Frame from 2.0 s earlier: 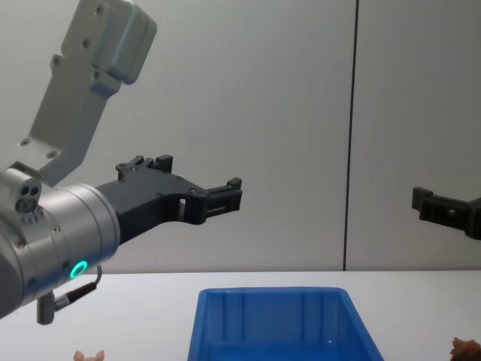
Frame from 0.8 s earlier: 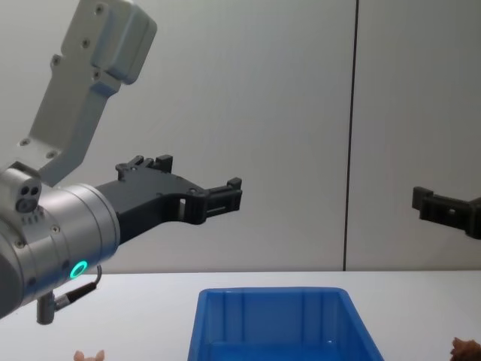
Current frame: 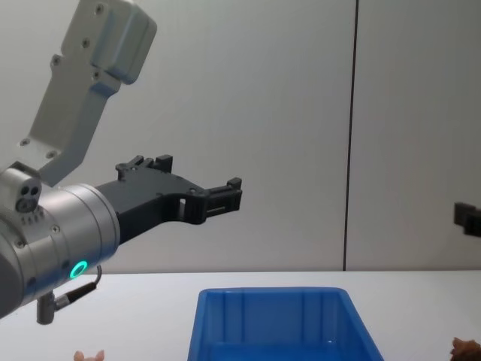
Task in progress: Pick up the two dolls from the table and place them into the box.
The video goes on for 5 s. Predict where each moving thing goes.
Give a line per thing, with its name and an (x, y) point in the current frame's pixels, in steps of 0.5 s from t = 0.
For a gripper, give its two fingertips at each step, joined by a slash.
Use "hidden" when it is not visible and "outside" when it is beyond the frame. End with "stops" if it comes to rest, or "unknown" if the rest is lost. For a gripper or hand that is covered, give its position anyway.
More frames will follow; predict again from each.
blue rubber duck: hidden hidden hidden hidden hidden hidden hidden hidden (468, 241) (386, 218) (334, 265)
right gripper: (460, 213)/(479, 202) outside outside outside outside outside outside outside (457, 227)/(479, 223) (374, 202)/(401, 199) (318, 250)/(343, 245)

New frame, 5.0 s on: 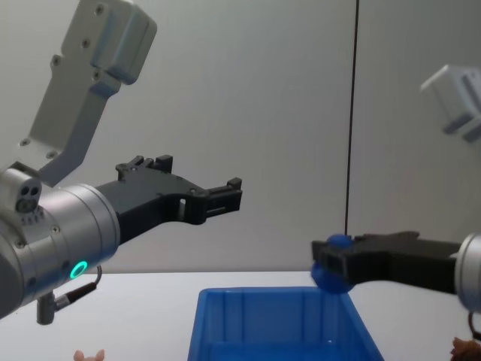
blue rubber duck: (334, 265) (228, 338) (280, 337) stops
brown toy lion: (467, 353) (467, 353) (467, 353) (467, 353) (466, 353) (465, 353) (463, 351) (454, 332) (427, 285) (365, 275) (301, 321)
right gripper: (318, 250)/(343, 245) (291, 265)/(339, 250) (334, 266)/(397, 250) (400, 303)/(464, 288) (412, 324)/(467, 314) (425, 344)/(469, 339) (434, 358)/(470, 355) (429, 327)/(463, 322) (394, 260)/(425, 255) (334, 248)/(363, 243) (284, 256)/(325, 248)

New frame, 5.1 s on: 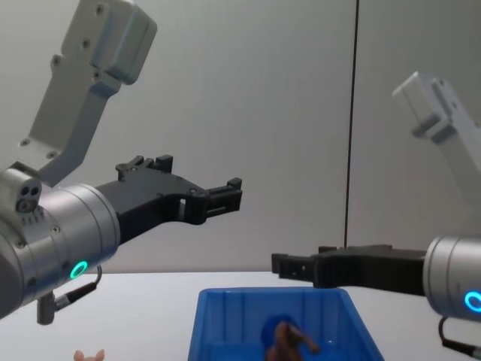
brown toy lion: (288, 347) (299, 354) (299, 358) stops
left gripper: (166, 162)/(234, 185) (166, 162)/(234, 185) (166, 162)/(234, 185) (159, 167)/(228, 190) (121, 193)/(193, 218) (84, 235)/(160, 258) (47, 301)/(127, 319) (25, 341)/(107, 356) outside outside outside
right gripper: (277, 263)/(325, 254) (294, 258)/(355, 247) (349, 257)/(413, 244) (403, 264)/(466, 250) (417, 266)/(475, 252) (426, 268)/(479, 254) stops

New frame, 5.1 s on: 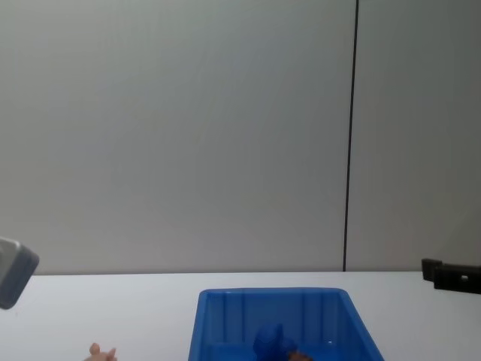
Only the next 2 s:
pink toy pig: (99, 356) (99, 310) (161, 240) (223, 263) (247, 329)
left gripper: outside (80, 314)/(114, 320) (143, 243)/(176, 251) (204, 223)/(239, 235) (225, 226)/(265, 241)

